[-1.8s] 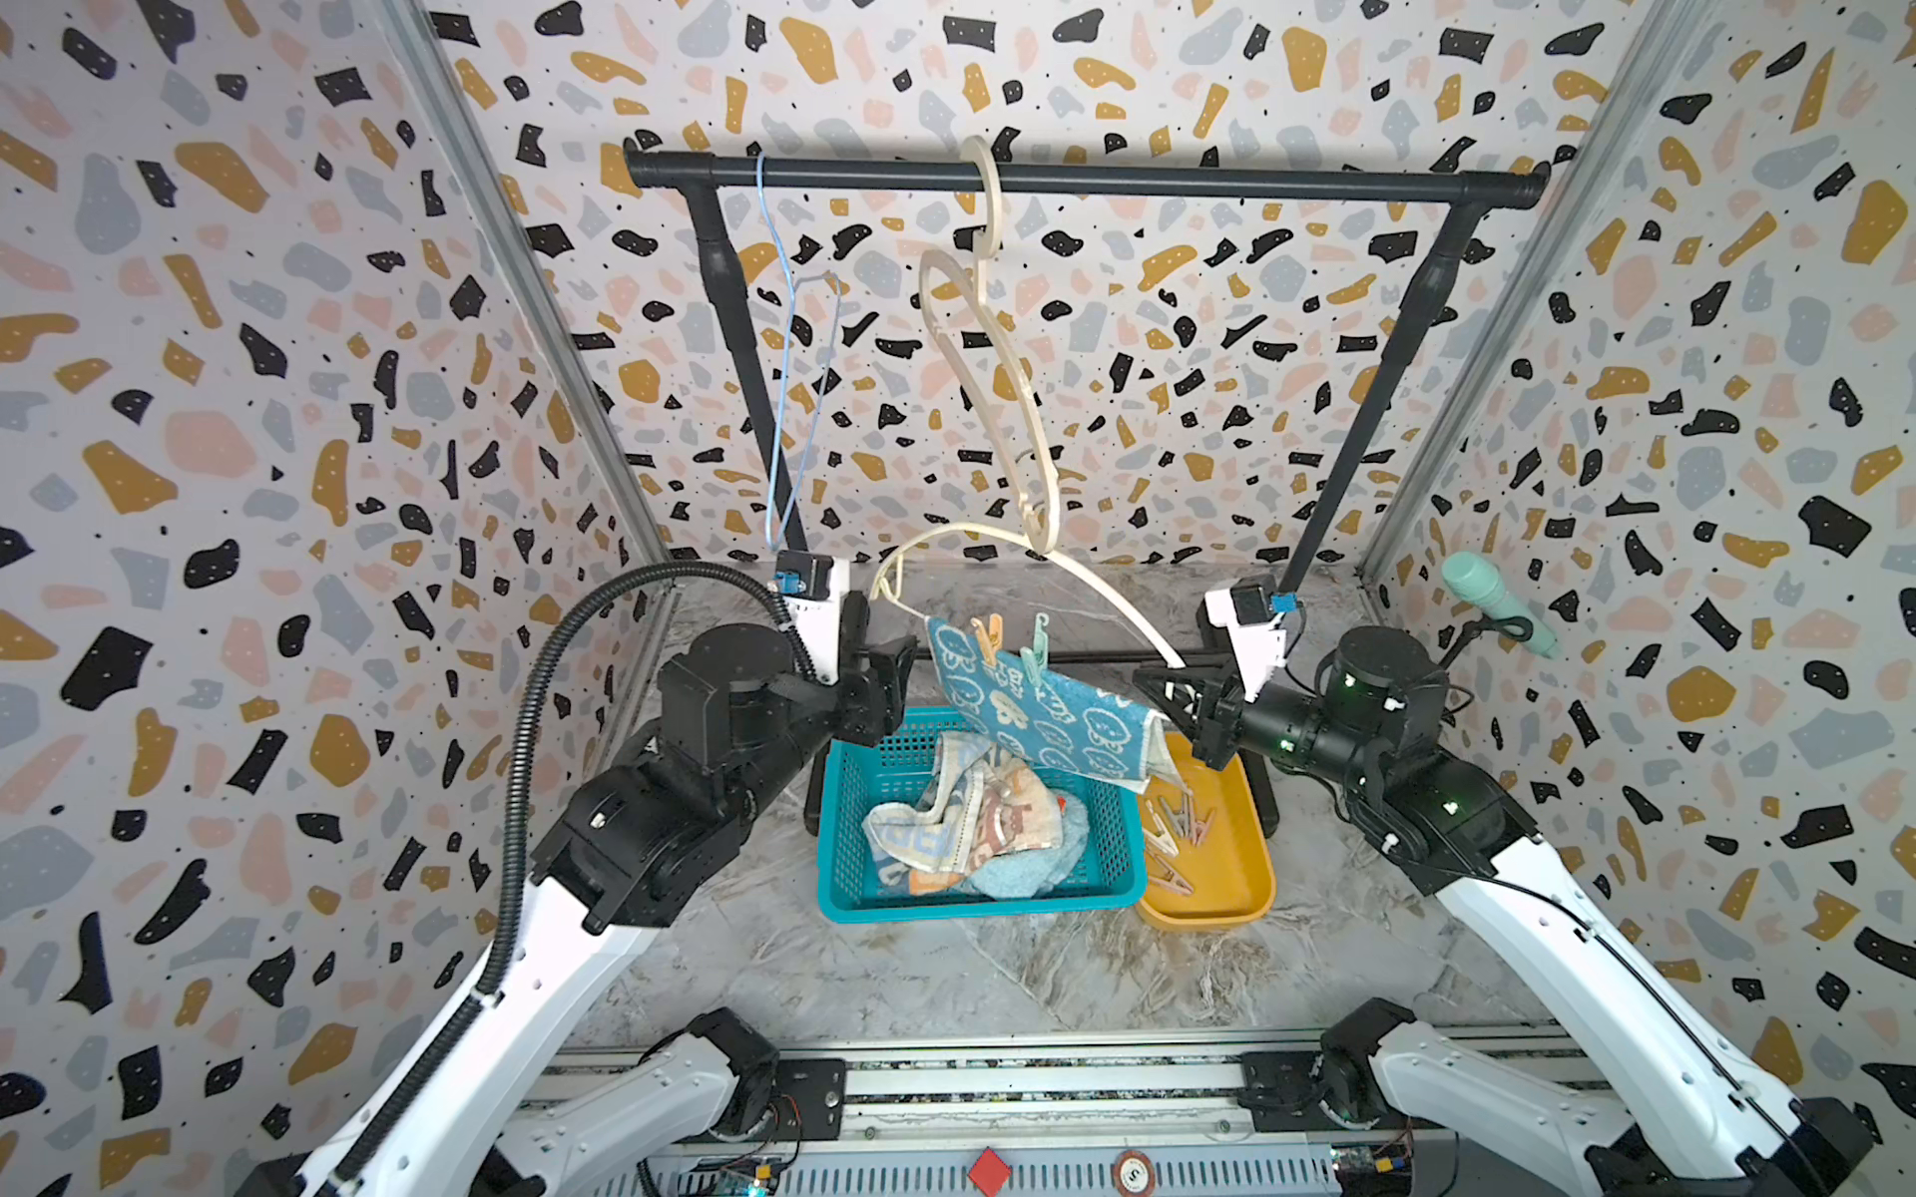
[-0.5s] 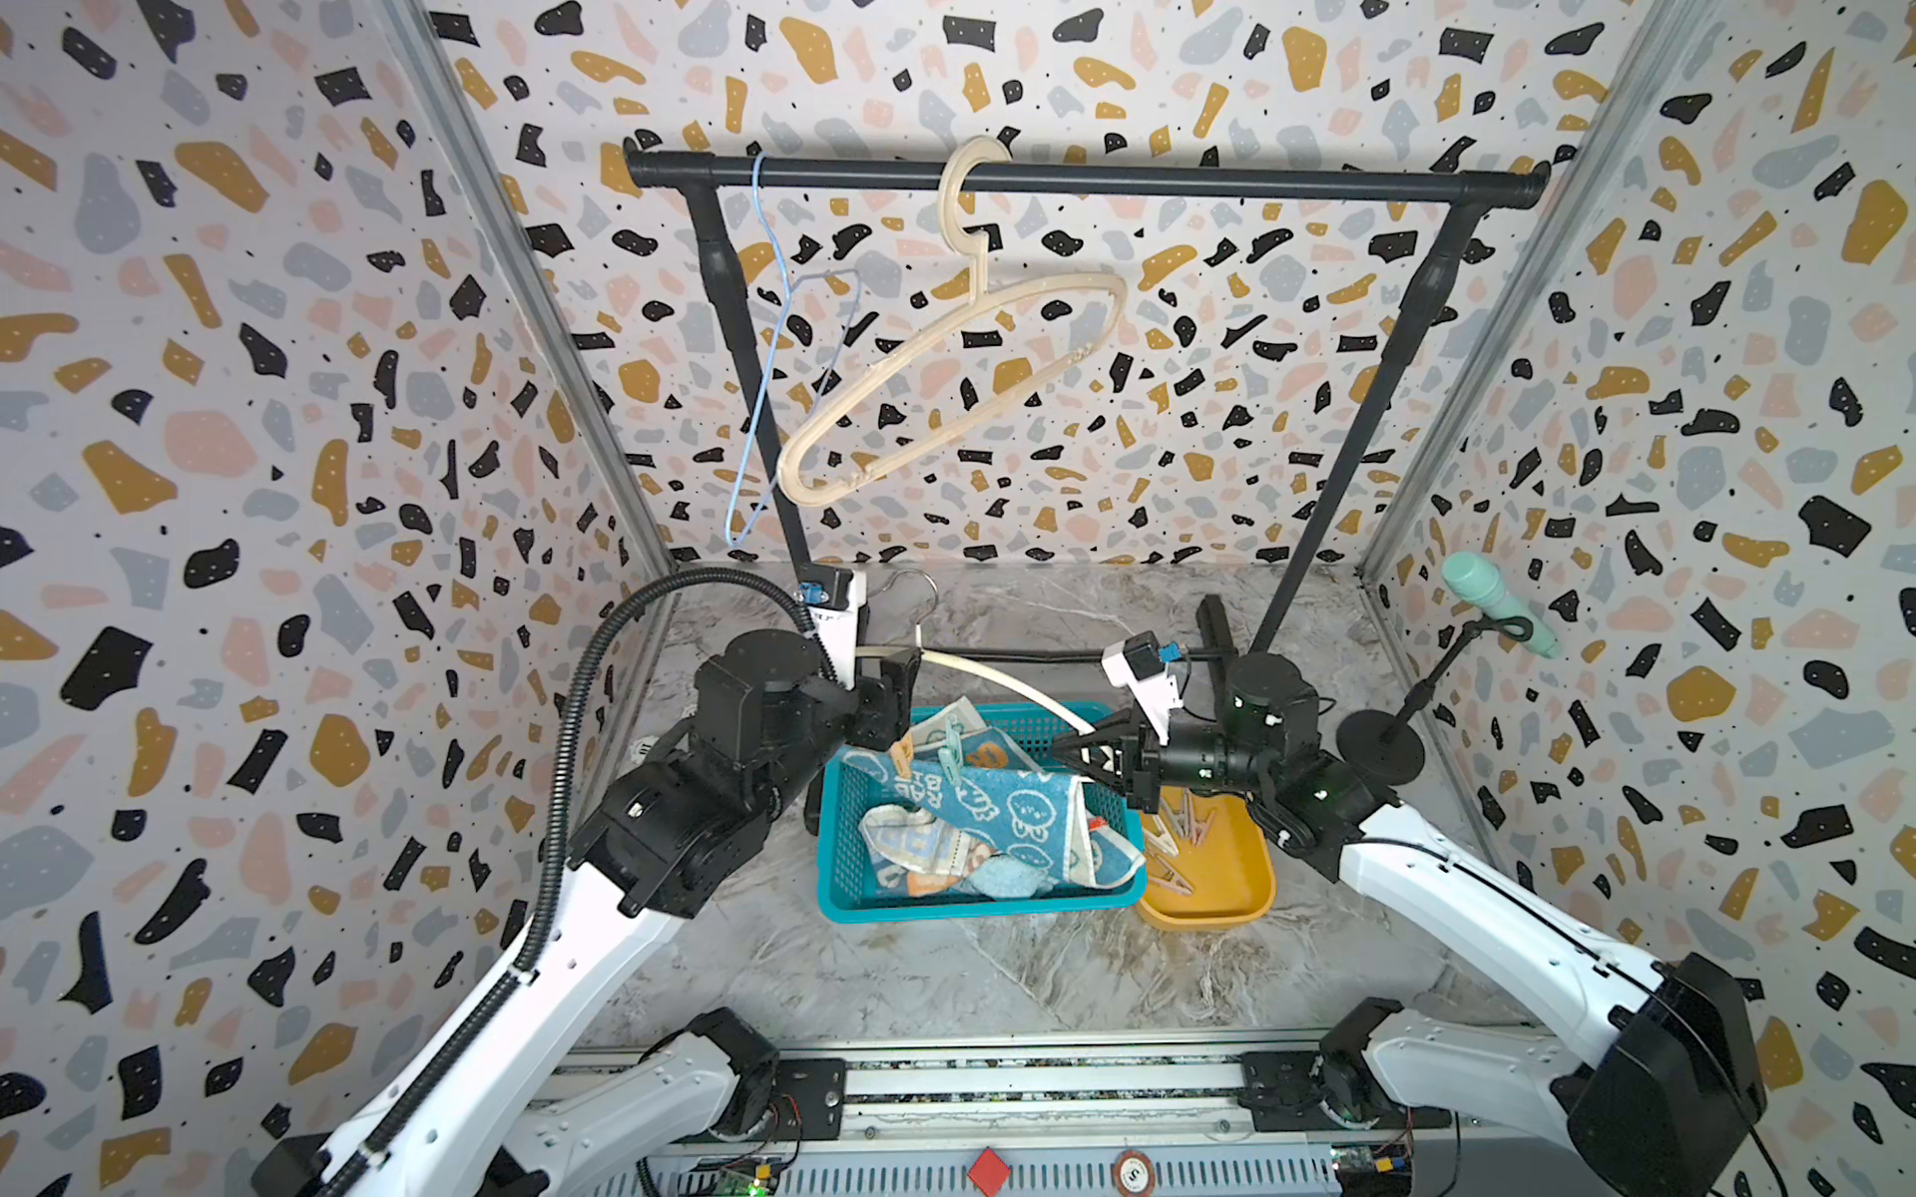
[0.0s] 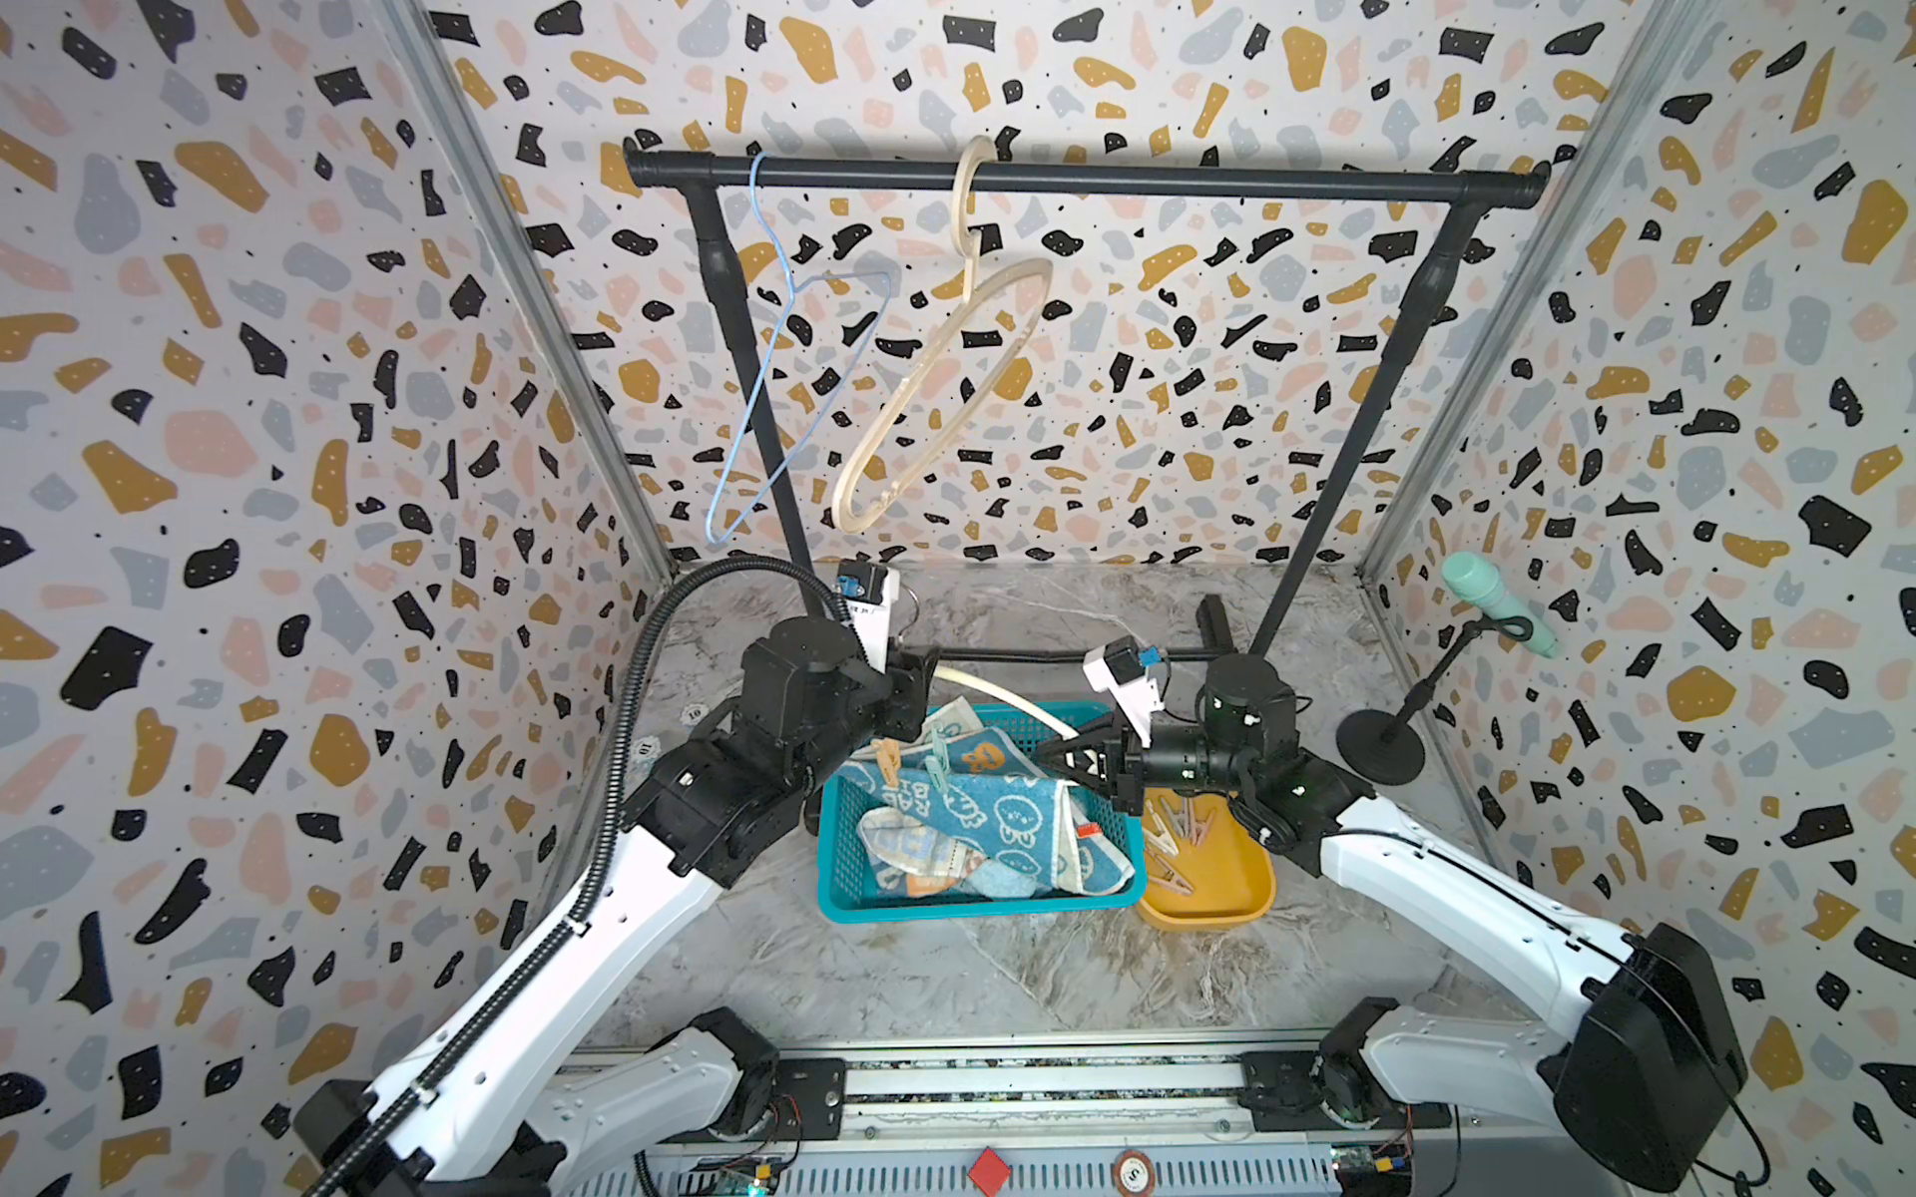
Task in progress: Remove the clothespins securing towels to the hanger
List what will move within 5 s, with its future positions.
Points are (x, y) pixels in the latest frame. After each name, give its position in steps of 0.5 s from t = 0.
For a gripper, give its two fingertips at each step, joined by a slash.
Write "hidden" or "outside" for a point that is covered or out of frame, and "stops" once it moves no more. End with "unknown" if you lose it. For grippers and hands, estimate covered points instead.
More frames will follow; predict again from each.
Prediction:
beige plastic hanger: (943, 365) (979, 371) stops
robot's right gripper: (1035, 757)/(1036, 752) (1034, 759)/(1036, 754) (1034, 758)/(1036, 753) (1028, 769)/(1036, 744) (1042, 754)/(1057, 719) (1037, 777)/(1052, 735) (968, 840)/(985, 796) (935, 810)/(964, 769) (929, 794)/(963, 758) stops

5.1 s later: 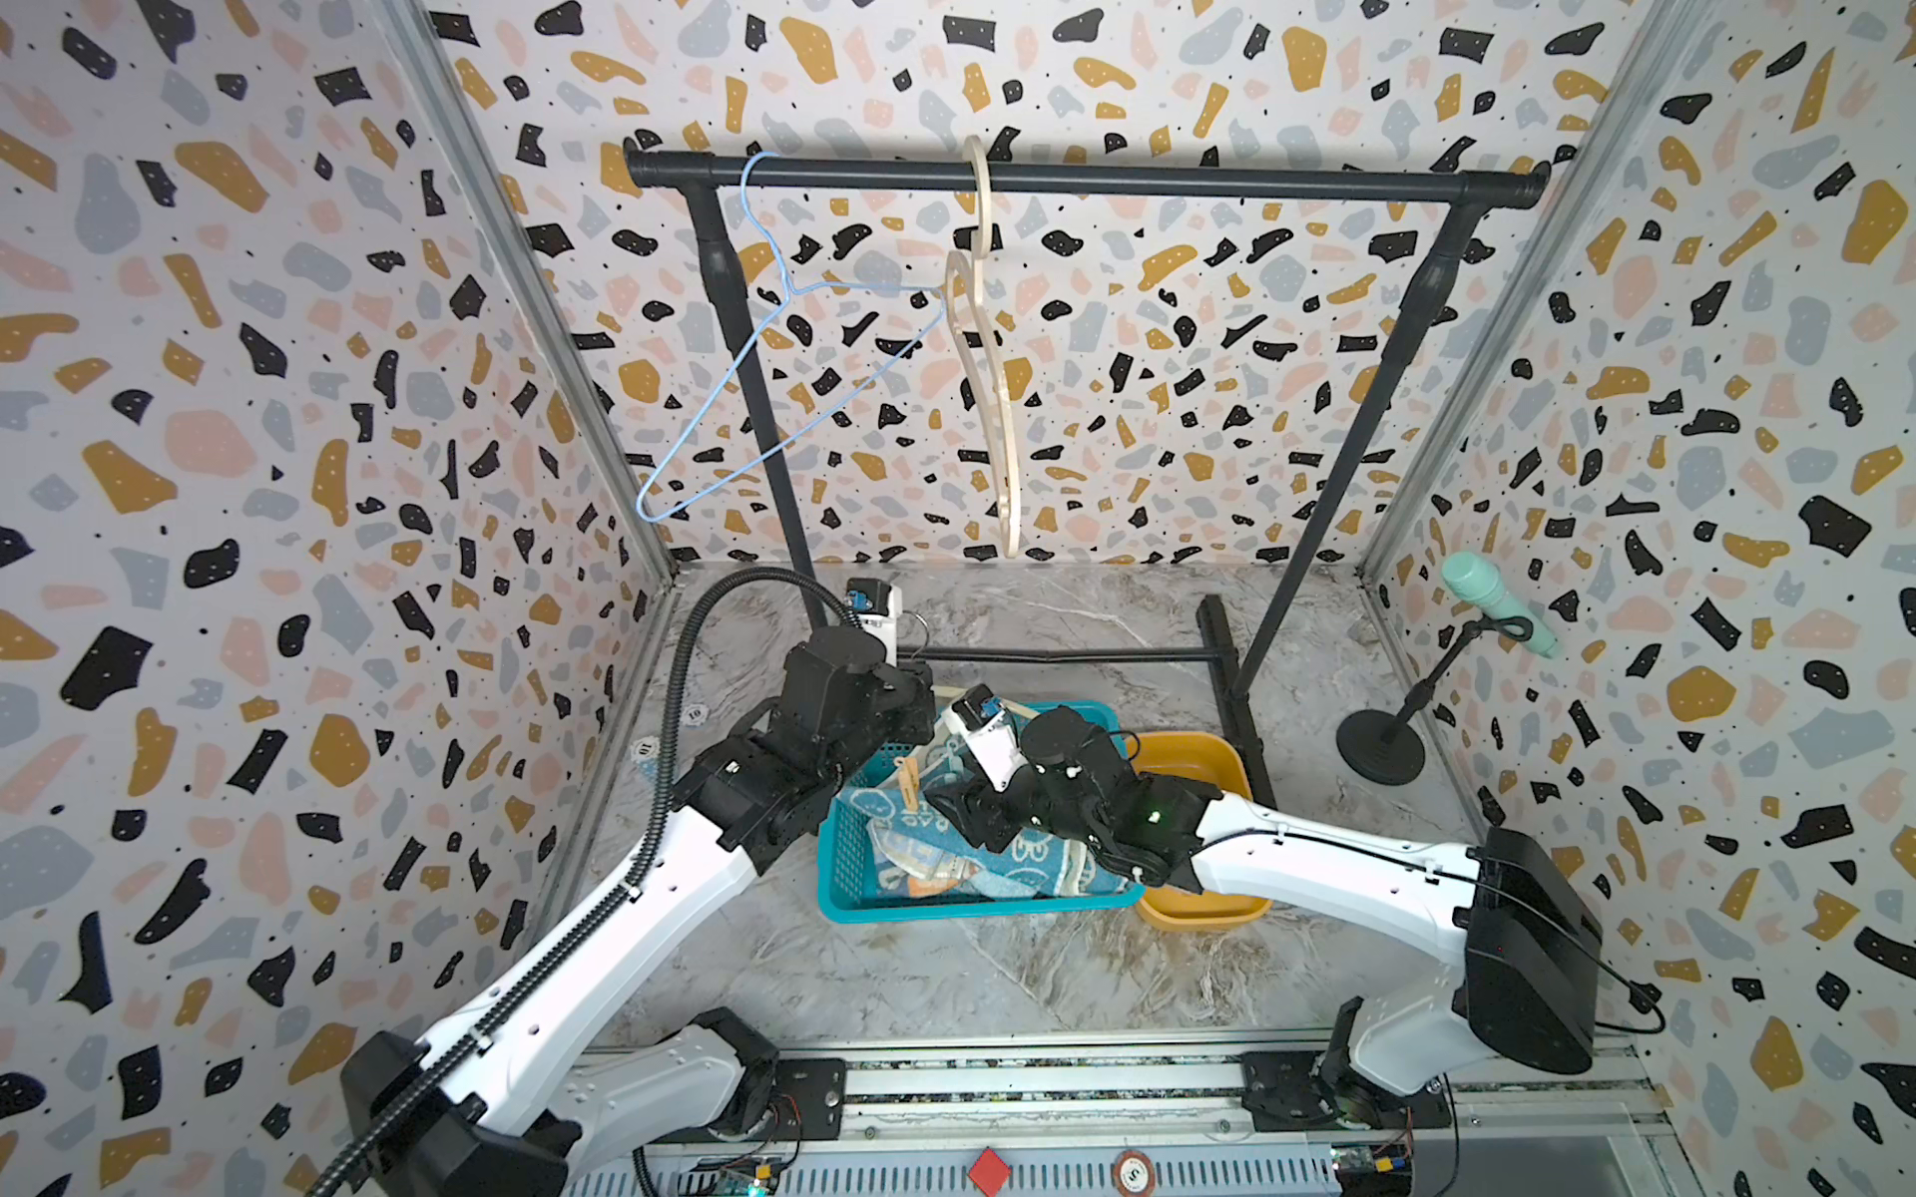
pale green clothespin: (952, 778) (952, 778) (950, 778) (949, 778) (949, 778) (949, 778) (946, 772) (940, 763) (969, 764) (1040, 780) (1105, 787)
robot's right gripper: (926, 797)/(958, 764) (921, 794)/(950, 764) (922, 794)/(944, 770) (927, 788)/(943, 772) (930, 786)/(942, 772) (927, 782)/(939, 769) (927, 775)/(939, 762) (929, 761)/(941, 748) (958, 762)/(970, 749) (1035, 777)/(1048, 767) (1134, 768)/(1149, 764)

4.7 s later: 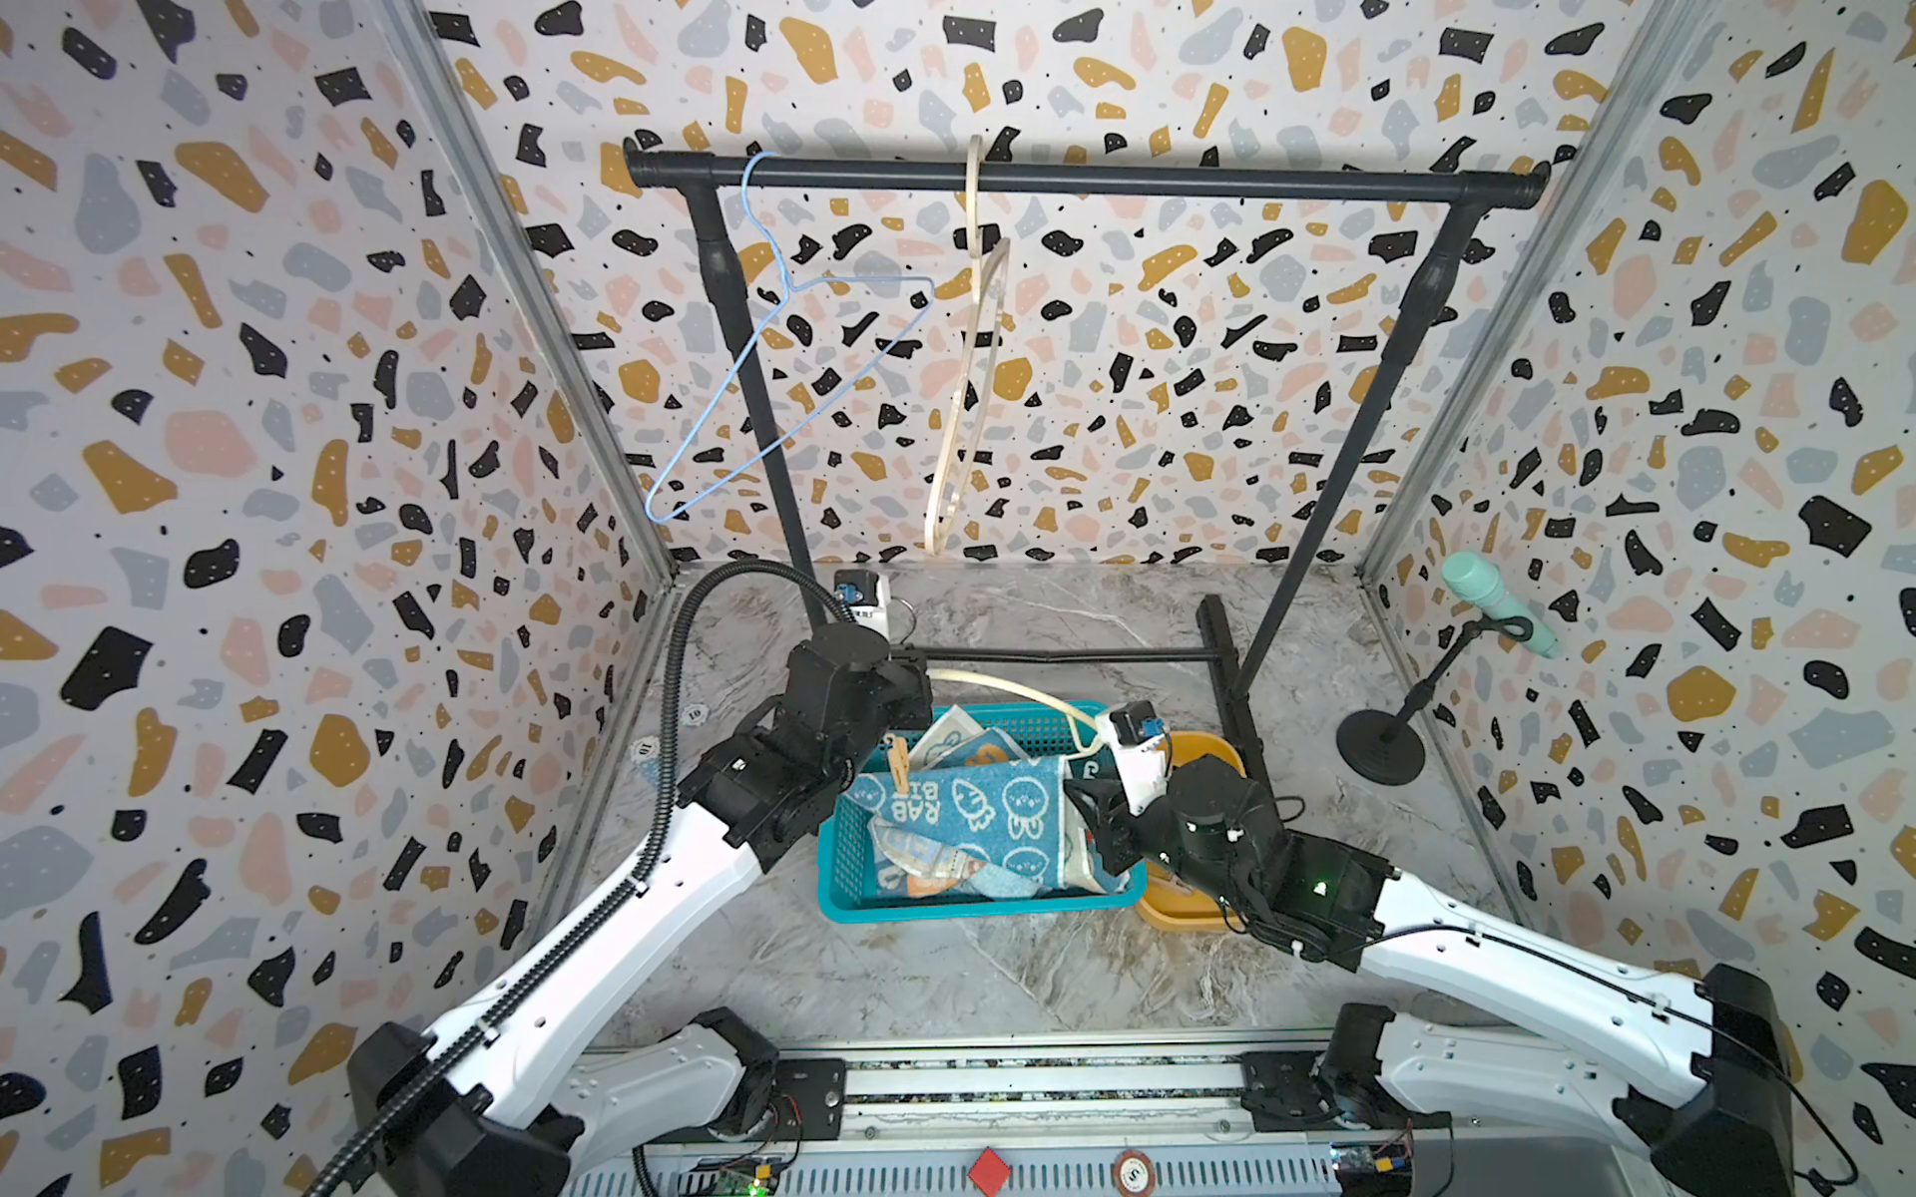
pale green clothespin: (1069, 787) (1129, 787) (1178, 791) (1195, 814) (1197, 821) (1186, 829) (1186, 831) hidden hidden hidden hidden
robot's right gripper: (1068, 782)/(1082, 774) (1165, 759)/(1181, 757) (1178, 776)/(1193, 777) (1200, 786)/(1215, 789) (1201, 787)/(1223, 791) (1194, 779)/(1225, 786) (1181, 757)/(1211, 760) (1124, 757)/(1147, 737) (1001, 818)/(1022, 788) (924, 792)/(950, 765) (907, 793)/(934, 766)

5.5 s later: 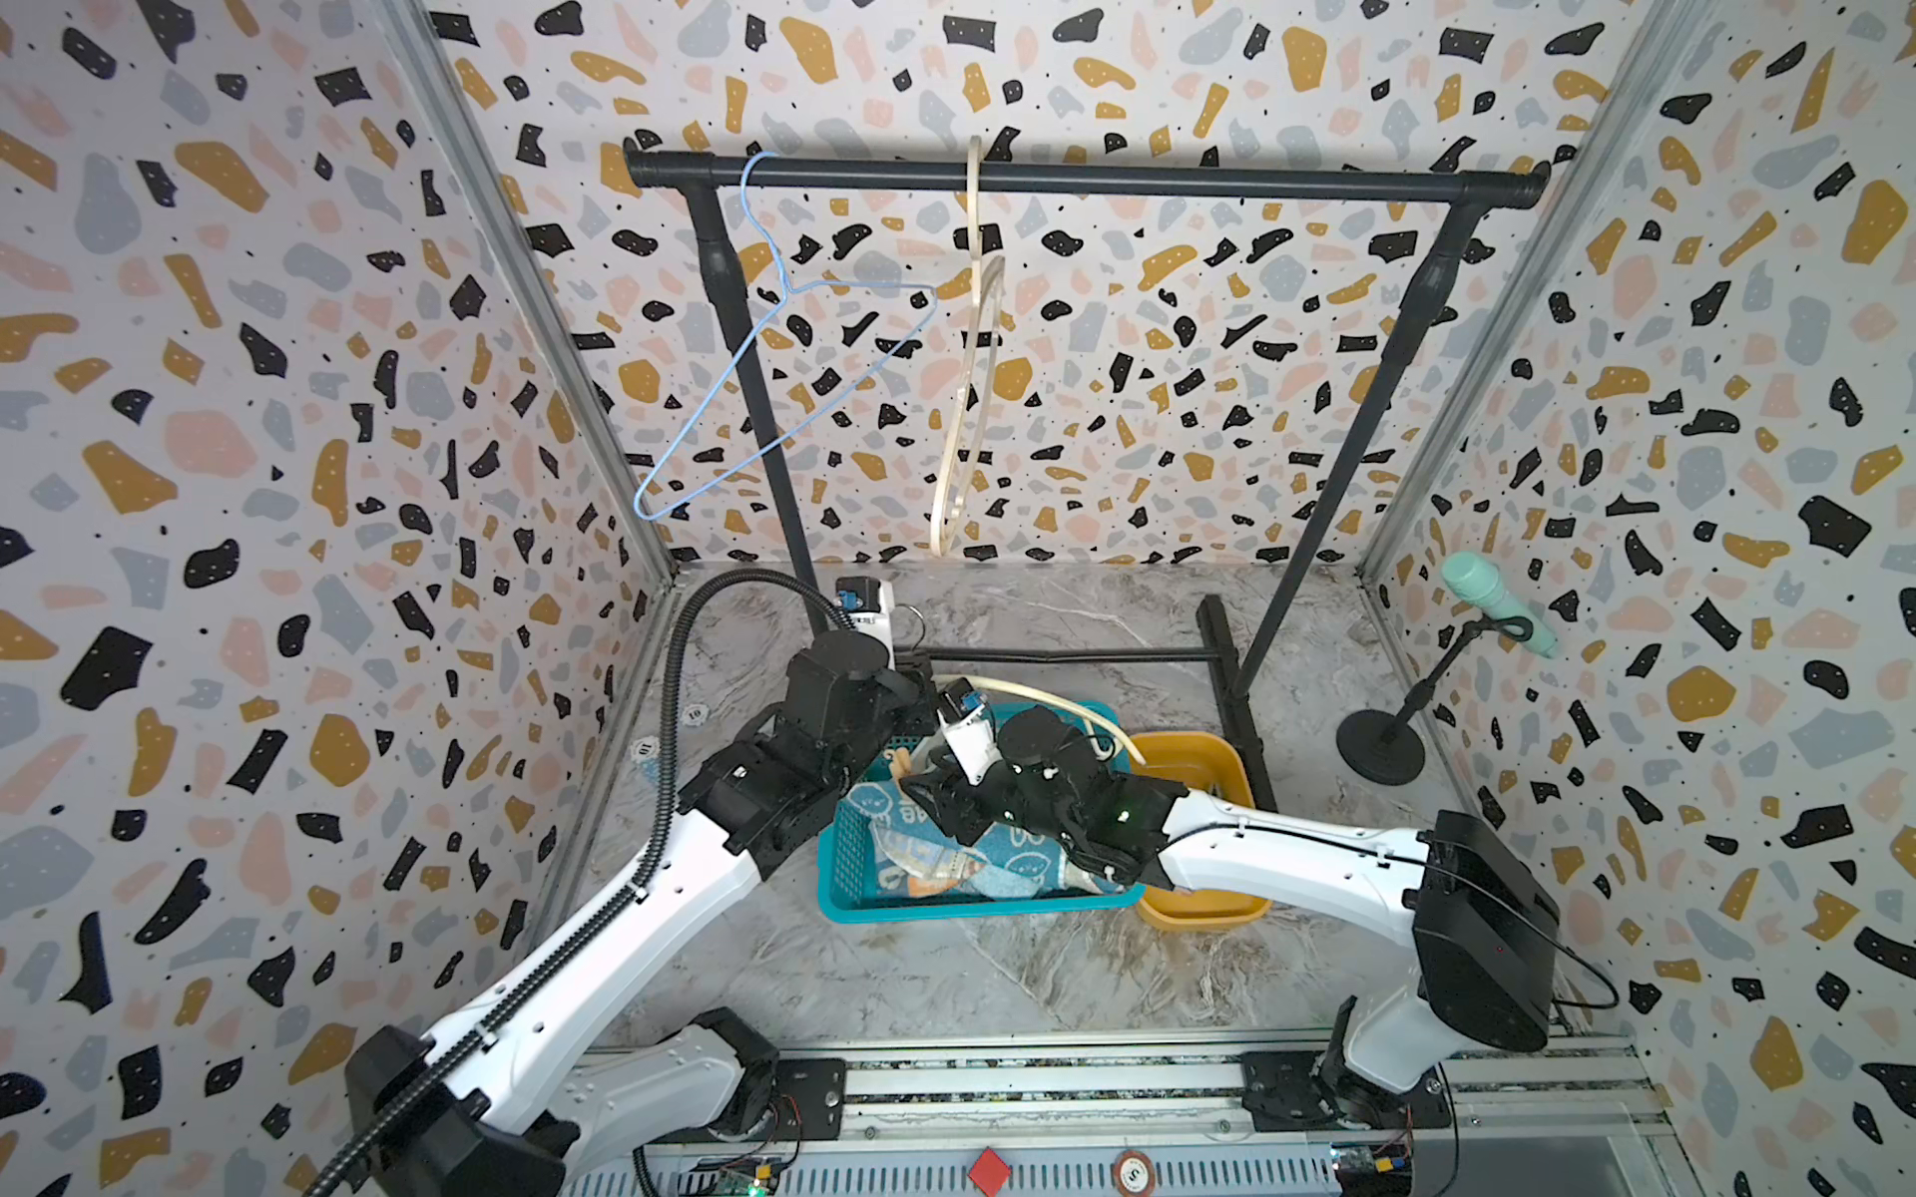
orange clothespin: (901, 769) (903, 773) (908, 784) (907, 801) (901, 820) (898, 817) (895, 814) (895, 814) (895, 811) (901, 802) (909, 795)
robot's left gripper: (922, 659)/(925, 659) (928, 658)/(930, 658) (940, 663)/(943, 663) (947, 670)/(949, 670) (951, 676)/(954, 676) (956, 675)/(958, 676) (956, 677)/(958, 677) (956, 678)/(958, 678) (950, 675)/(953, 675) stops
robot's right gripper: (900, 784)/(928, 759) (910, 798)/(936, 772) (910, 805)/(935, 776) (893, 828)/(917, 795) (889, 828)/(912, 793) (883, 817)/(902, 786) (886, 812)/(899, 791) (887, 810)/(898, 793) (888, 806)/(899, 790) (894, 796)/(906, 780) (902, 789)/(913, 774)

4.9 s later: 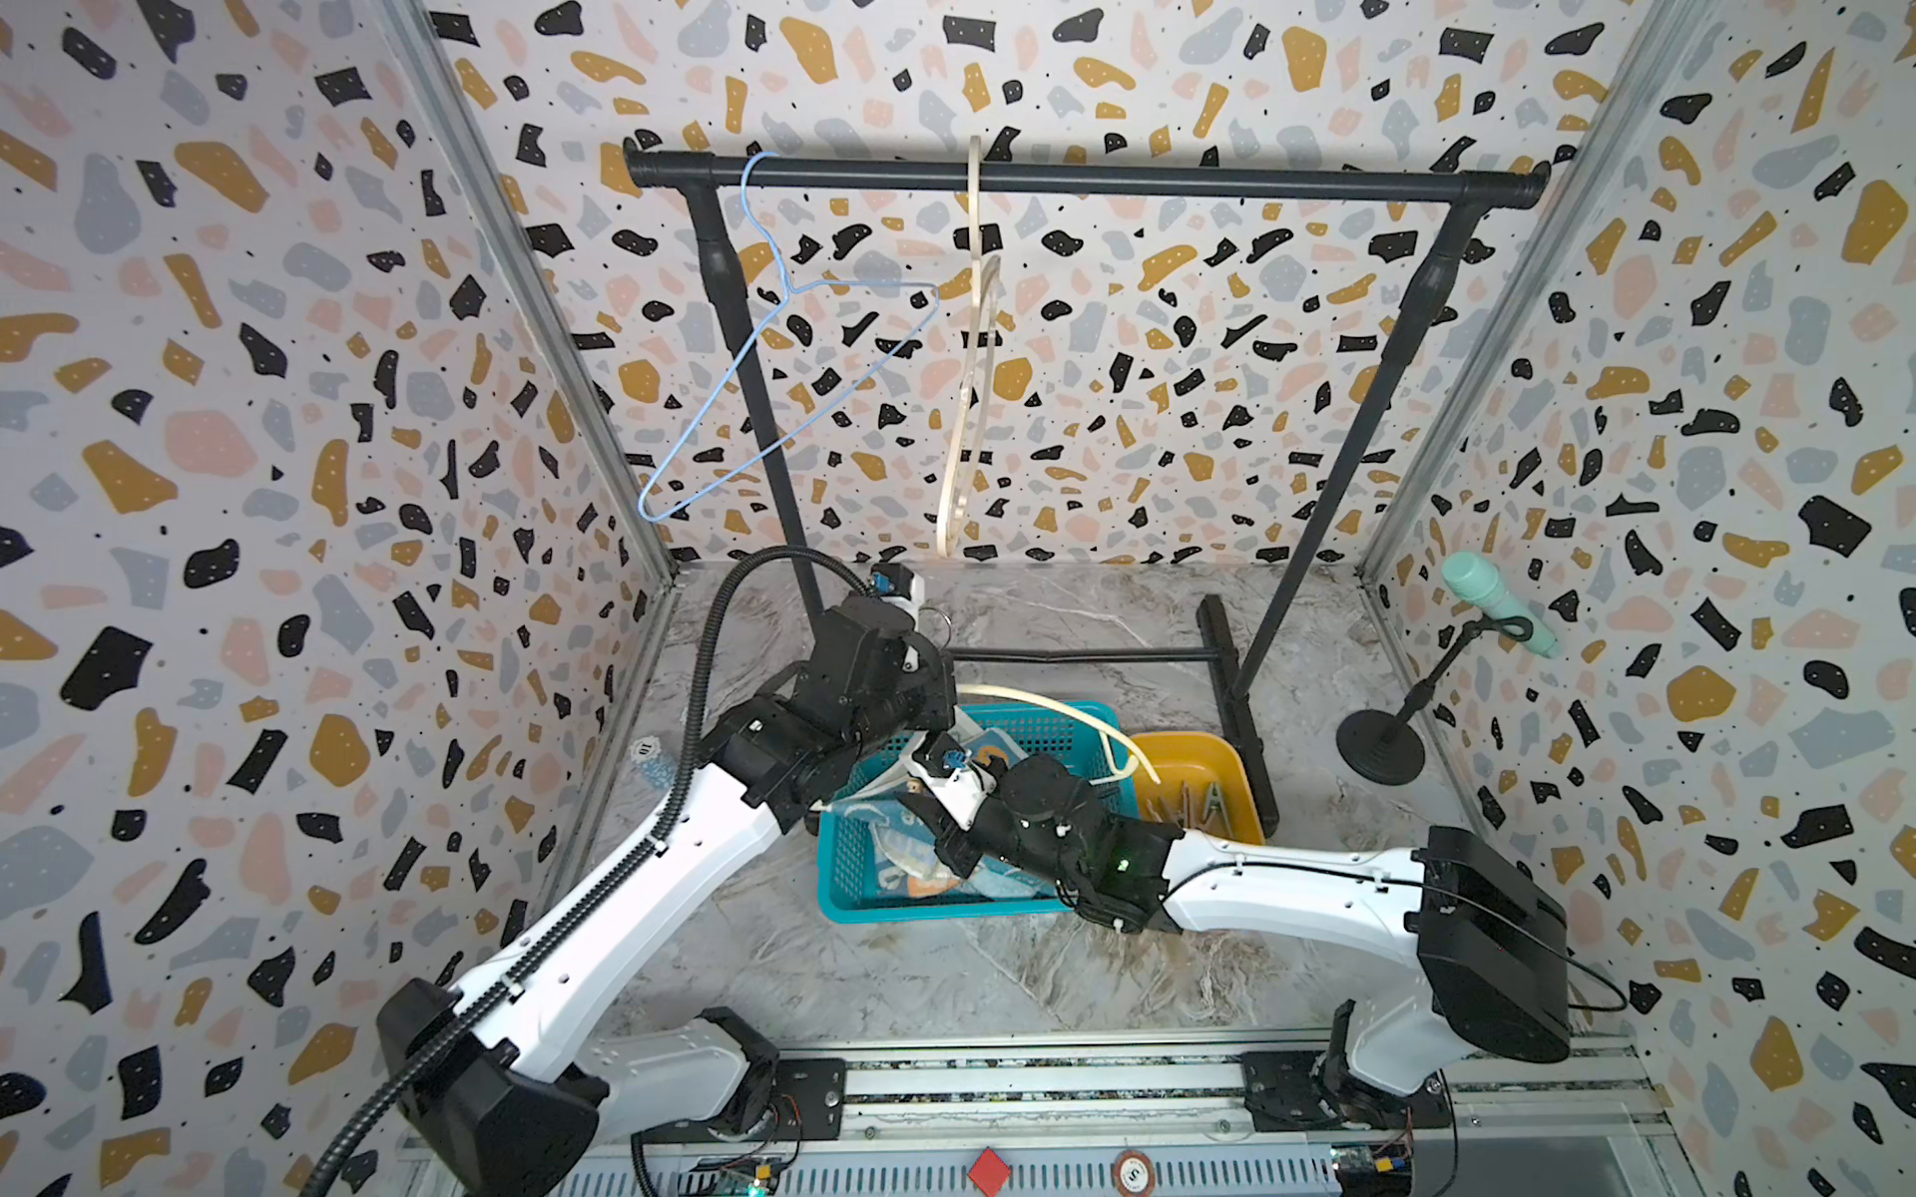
orange clothespin: (907, 799) (919, 781) (943, 777) (967, 772) (1045, 766) (1087, 757) (1145, 772) (1175, 797) (1166, 824) (1163, 835) (1160, 846)
robot's right gripper: (900, 790)/(911, 774) (909, 781)/(921, 765) (928, 776)/(940, 761) (957, 770)/(970, 756) (1035, 767)/(1049, 755) (1081, 752)/(1096, 743) (1149, 751)/(1165, 747) (1179, 780)/(1195, 780) (1169, 803)/(1184, 803) stops

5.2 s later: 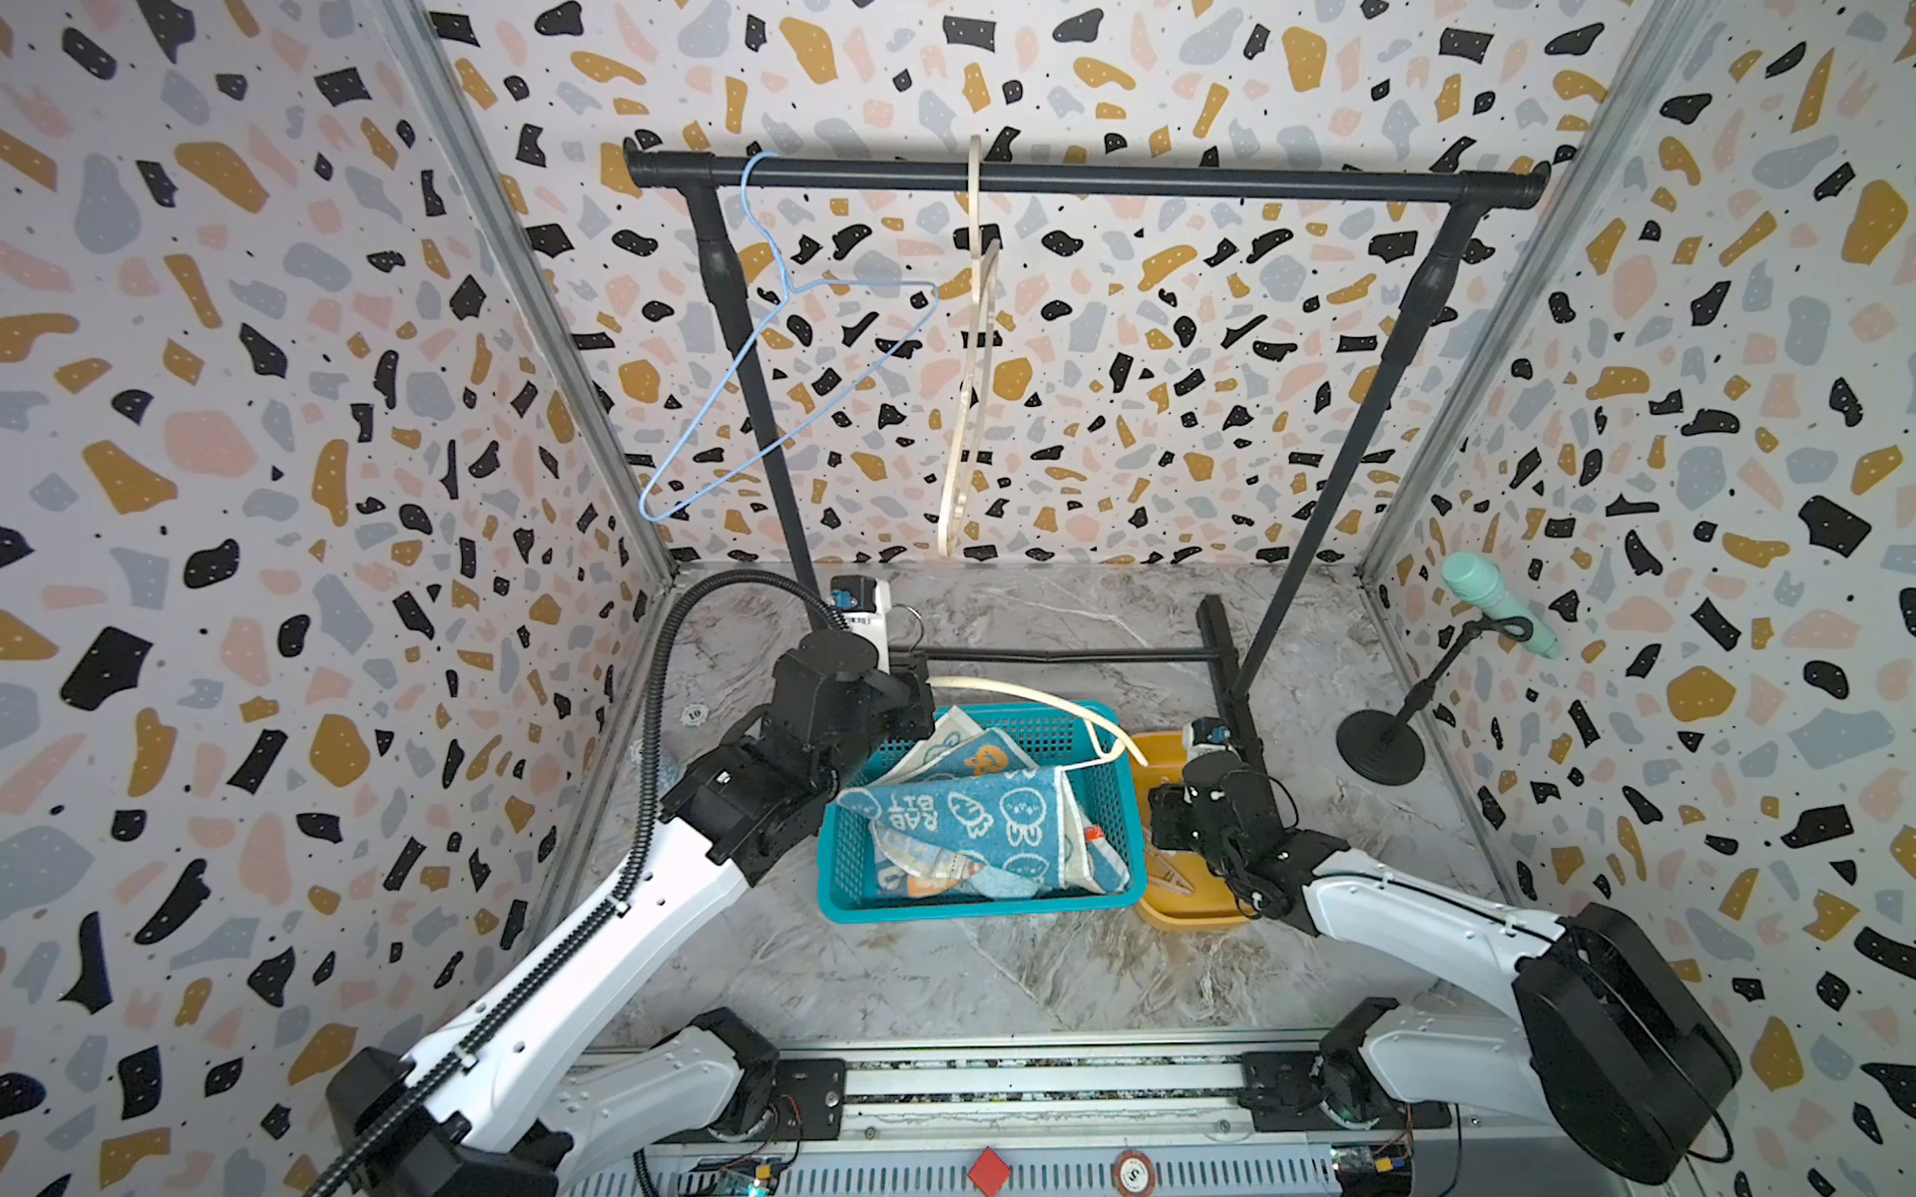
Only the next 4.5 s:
cream hanger with metal hook: (985, 733) (987, 720) (989, 708) (992, 694) (994, 682) (994, 682) (992, 681) (991, 679) (988, 679) (970, 682)
blue patterned towel: (979, 823) (981, 813) (983, 804) (985, 793) (985, 781) (985, 781) (983, 779) (982, 778) stops
robot's left gripper: (916, 658)/(919, 658) (914, 660)/(917, 660) (915, 655)/(918, 655) (919, 621)/(921, 621) (918, 610)/(921, 610) (918, 610)/(921, 610) (916, 609)/(919, 609) (914, 608)/(917, 608) (908, 607)/(910, 607) (883, 612)/(886, 612)
robot's right gripper: (1154, 794)/(1176, 795) (1137, 766)/(1171, 768) (1151, 746)/(1178, 746) (1116, 784)/(1136, 774) (1072, 801)/(1091, 787) (1061, 793)/(1083, 778) (1053, 790)/(1076, 776) (1045, 786)/(1067, 773) (1046, 778)/(1047, 777) (1050, 774)/(1051, 773)

